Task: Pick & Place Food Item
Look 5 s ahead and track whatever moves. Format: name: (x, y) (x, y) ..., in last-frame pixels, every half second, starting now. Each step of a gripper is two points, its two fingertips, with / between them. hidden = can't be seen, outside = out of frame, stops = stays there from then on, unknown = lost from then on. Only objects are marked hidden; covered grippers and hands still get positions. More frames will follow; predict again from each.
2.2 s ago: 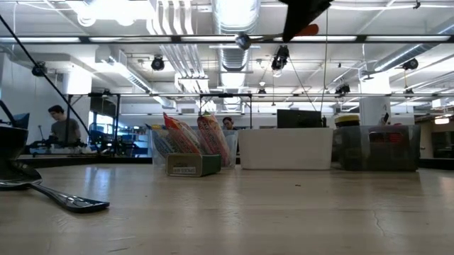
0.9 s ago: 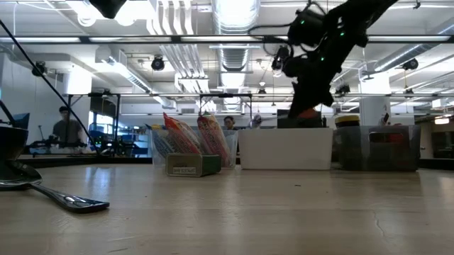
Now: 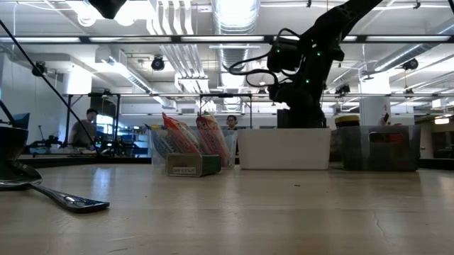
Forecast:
robot's left gripper: outside outside outside outside outside (162, 1)/(162, 1) (156, 10)/(156, 10) (141, 19)/(141, 19) (83, 94)/(83, 94) (66, 123)/(66, 123) (82, 120)/(81, 119)
robot's right gripper: (290, 144)/(290, 144) (294, 146)/(294, 146) (292, 145)/(297, 147) (283, 123)/(291, 123) (279, 115)/(289, 113) (274, 105)/(281, 101) (280, 89)/(288, 92) (296, 67)/(296, 73) (301, 67)/(298, 72) (311, 79)/(310, 84) (312, 80)/(310, 84)

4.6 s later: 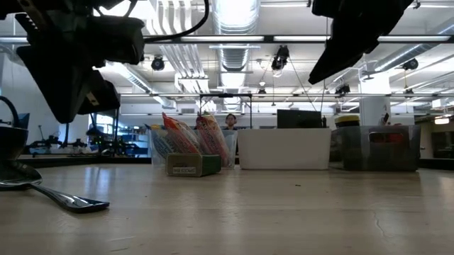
large metal serving spoon: (41, 188) (41, 188) (41, 188) (43, 188) (52, 186) (70, 176) (126, 122) (166, 82) (179, 67) (187, 62) (198, 59)
robot's left gripper: (67, 123)/(67, 122) (84, 122)/(81, 117) (63, 139)/(17, 122) (51, 190)/outside (58, 187)/(50, 189) (49, 188)/(49, 188) (142, 140)/(142, 140) (204, 90)/(204, 90) (211, 76)/(211, 76) (217, 73)/(217, 73) (221, 68)/(221, 68)
robot's right gripper: (312, 79)/(310, 84) (312, 80)/(309, 83) (313, 80)/(310, 84) (315, 82)/(313, 86) (319, 86)/(316, 89) (321, 85)/(317, 89) (333, 87)/(316, 85) (303, 81)/(278, 59) (278, 101)/(256, 75) (267, 92)/(258, 81) (259, 86)/(259, 86)

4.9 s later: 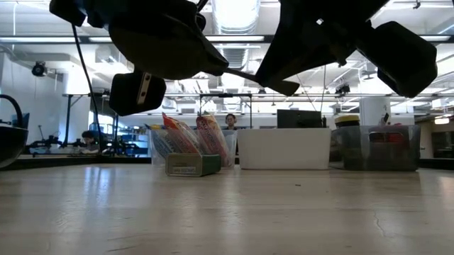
large metal serving spoon: (194, 58) (213, 60) (232, 63) (250, 65) (260, 68) (271, 71) (278, 91) (282, 123) (286, 138) hidden hidden
white plastic bin: (284, 149) (284, 149) (284, 149) (284, 149) (284, 149) (284, 149) (285, 149) (286, 149) (294, 149) stops
translucent gray bin of groceries: (376, 148) (376, 148) (376, 148) (376, 148) (376, 148) (376, 148) (376, 148) (376, 148) (380, 148) (385, 148) (385, 148)
robot's left gripper: (221, 68)/(221, 68) (235, 45)/(240, 29) (232, 3)/outside outside outside outside outside outside outside outside outside
robot's right gripper: (260, 86)/(259, 85) (261, 93)/(260, 93) (266, 95)/(266, 94) (285, 93)/(284, 93) (292, 41)/(292, 42) (291, 56)/(291, 56) (293, 111)/(293, 111) (299, 131)/(299, 131) (308, 145)/(308, 145) (311, 149)/(311, 149) (306, 148)/(306, 148)

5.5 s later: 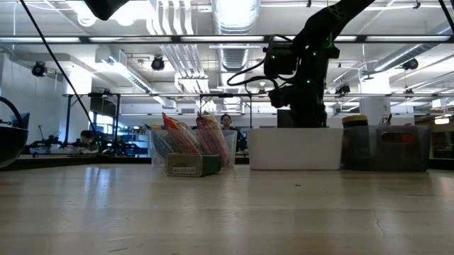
green rectangular tin: (194, 165) (194, 165) (194, 165) (194, 165) (194, 165) (194, 165) (194, 165) (195, 165) (195, 163) (191, 156) (189, 155)
robot's left gripper: outside outside outside outside (222, 46)/(234, 23) (194, 125)/(228, 102) (181, 137)/(216, 120) (178, 151)/(214, 138) (178, 158)/(214, 148) (179, 149)/(215, 140) (171, 159)/(205, 154)
robot's right gripper: (300, 147)/(302, 148) (286, 131)/(291, 134) (304, 106)/(309, 108) (315, 60)/(309, 74) (323, 58)/(316, 73) (325, 62)/(317, 75) stops

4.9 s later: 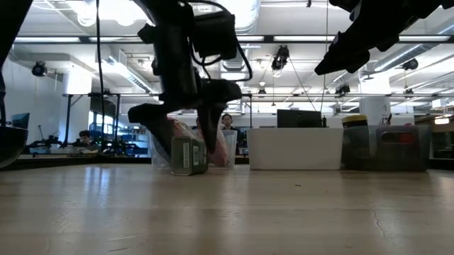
green rectangular tin: (189, 156) (189, 151) (189, 145) (229, 78) (255, 33) (261, 23) (262, 14) (261, 13) (261, 12) stops
robot's left gripper: (176, 156)/(211, 149) (174, 161)/(193, 160) (181, 152)/(190, 150) (240, 74)/(246, 62) (253, 40)/(258, 23) (260, 32)/(265, 15) (260, 27)/(264, 9) (259, 24)/(263, 6) (259, 25)/(263, 6) (263, 17)/outside (262, 17)/outside
robot's right gripper: (325, 62)/(317, 74) (326, 63)/(317, 74) (324, 60)/(316, 73) outside/(295, 21) outside/(282, 16) outside/(281, 20) outside/(274, 9) outside/(275, 13) outside/(273, 22) outside/(258, 34) outside/(246, 27)

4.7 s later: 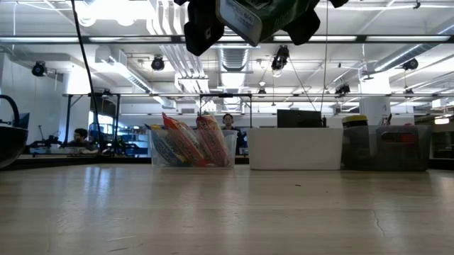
green rectangular tin: (263, 9) (261, 8) (260, 8) (257, 11) (254, 14) (255, 8) (282, 34) (331, 60) (371, 84) (375, 100) (378, 116)
robot's left gripper: (261, 19)/outside (261, 18)/outside (257, 19)/(260, 0) (251, 25)/(253, 6) (251, 26)/(254, 9) (254, 21)/outside (222, 28)/outside (197, 6)/outside (187, 16)/outside (181, 18)/outside (179, 18)/outside
robot's right gripper: outside/(252, 21) outside/(243, 25) outside/(250, 15) outside outside outside (278, 13)/(273, 30) (346, 53)/(344, 58) (372, 83)/(369, 85) (375, 94)/(370, 94) (380, 111)/(374, 110)

